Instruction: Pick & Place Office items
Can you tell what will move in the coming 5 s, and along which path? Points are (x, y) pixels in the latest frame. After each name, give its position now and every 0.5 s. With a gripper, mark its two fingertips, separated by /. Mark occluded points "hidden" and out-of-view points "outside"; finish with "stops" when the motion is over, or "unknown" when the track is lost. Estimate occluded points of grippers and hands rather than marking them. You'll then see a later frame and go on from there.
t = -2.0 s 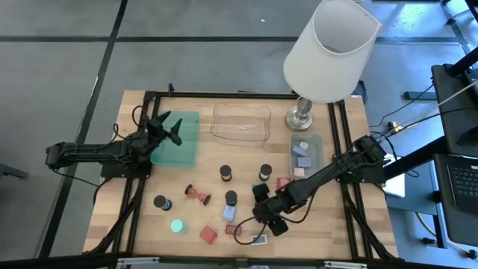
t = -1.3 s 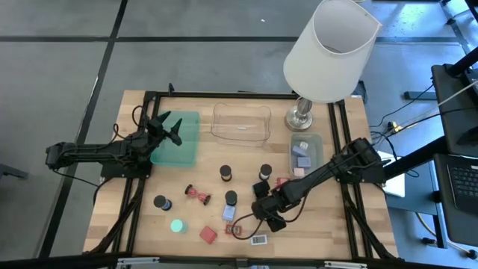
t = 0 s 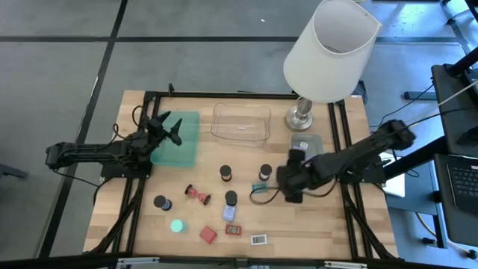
robot's right gripper: (284, 181)/(285, 170) (303, 165)/(308, 156) (300, 166)/(304, 157) (298, 167)/(304, 154) (276, 172)/(281, 159) (268, 185)/(272, 171) (271, 187)/(273, 172) (276, 189)/(278, 173) (280, 191)/(281, 172) stops

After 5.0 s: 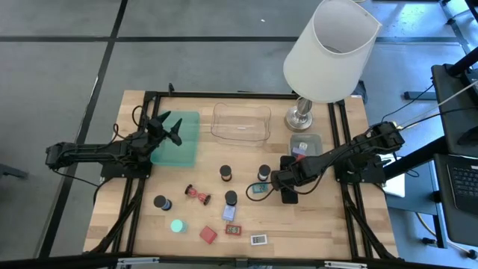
robot's right gripper: (281, 190)/(281, 175) (280, 188)/(280, 177) (293, 171)/(294, 159) (307, 165)/(310, 155) (306, 169)/(309, 159) (306, 171)/(309, 158) (296, 164)/(300, 150) (278, 160)/(282, 145) (270, 152)/(275, 137) stops

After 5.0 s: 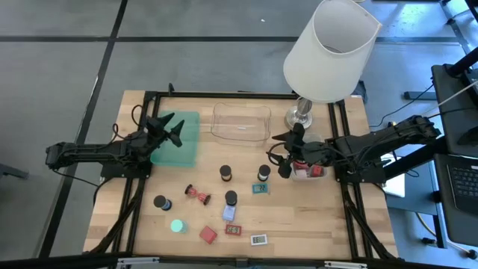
blue hourglass with black caps: (163, 203) (163, 203) (163, 203) (163, 203) (163, 203) hidden hidden hidden (177, 137) hidden hidden
robot's left gripper: (174, 114)/(184, 120) (187, 121)/(192, 131) (207, 153)/(207, 166) (179, 174)/(185, 186) (160, 191)/(170, 201) (155, 195)/(165, 205) (155, 196)/(164, 206) (159, 193)/(166, 201) (170, 155)/(178, 161) (160, 125)/(169, 132) (170, 120)/(177, 127)

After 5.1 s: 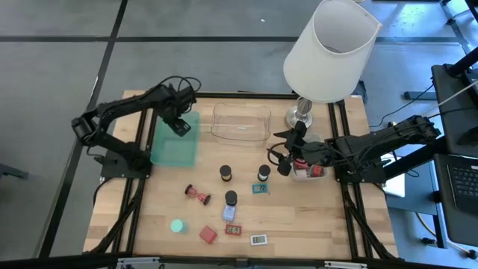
mint green hourglass: (178, 226) (178, 226) (178, 226) (178, 226) (178, 226) (178, 226) (178, 231) (178, 239) (178, 244) stops
robot's left gripper: (170, 120)/(176, 127) (168, 118)/(176, 126) (166, 115)/(174, 123) (188, 130)/(194, 139) (186, 173)/(188, 184) (178, 199)/(180, 214) (179, 219)/(175, 235) (182, 218)/(177, 233) (180, 221)/(173, 236) (184, 227)/(171, 233) (189, 233)/(175, 234)
robot's right gripper: (267, 149)/(274, 135) (268, 149)/(274, 135) (267, 149)/(274, 135) (268, 150)/(274, 136) (268, 150)/(274, 136) (267, 150)/(274, 137) (262, 157)/(269, 144) stops

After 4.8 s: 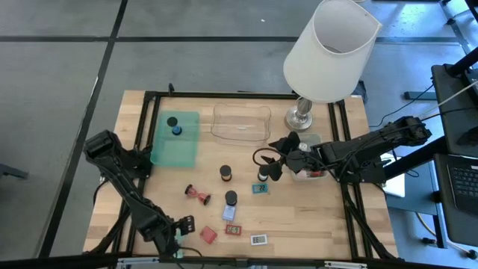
mint green hourglass: (178, 244) (180, 244) (179, 244) (187, 234) (194, 224) (202, 214) (208, 202) (216, 185) (228, 157) (236, 155) (237, 154)
robot's left gripper: (186, 231)/(172, 234) (190, 234)/(176, 237) (189, 235)/(178, 238) (192, 230)/(184, 235) (203, 219)/(199, 227) (203, 206)/(203, 215) (204, 195)/(206, 204) (216, 172)/(219, 181) (229, 153)/(233, 162) (236, 151)/(240, 160) (239, 148)/(242, 158)
robot's right gripper: (261, 156)/(269, 145) (261, 157)/(269, 146) (261, 157)/(269, 146) (261, 157)/(269, 146) (261, 157)/(269, 146) (261, 157)/(268, 146) (255, 157)/(261, 144) (247, 172)/(247, 154) (243, 164)/(243, 146) (239, 165)/(239, 144) (235, 160)/(236, 139)

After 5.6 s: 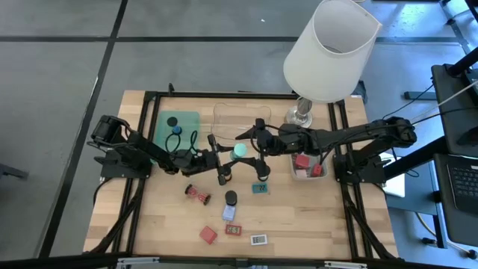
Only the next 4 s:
mint green hourglass: (238, 152) (238, 152) (238, 150) (240, 144) (243, 134) (245, 130) stops
robot's left gripper: (239, 148)/(242, 158) (239, 148)/(242, 158) (239, 147)/(242, 158) (233, 144)/(238, 158) (226, 137)/(234, 151) (220, 134)/(233, 148) (224, 133)/(236, 148) (226, 126)/(237, 142) (228, 123)/(237, 141)
robot's right gripper: (235, 158)/(235, 138) (235, 156)/(235, 142) (235, 154)/(235, 144) (241, 140)/(244, 129) (243, 134)/(244, 124) (252, 128)/(251, 117) stops

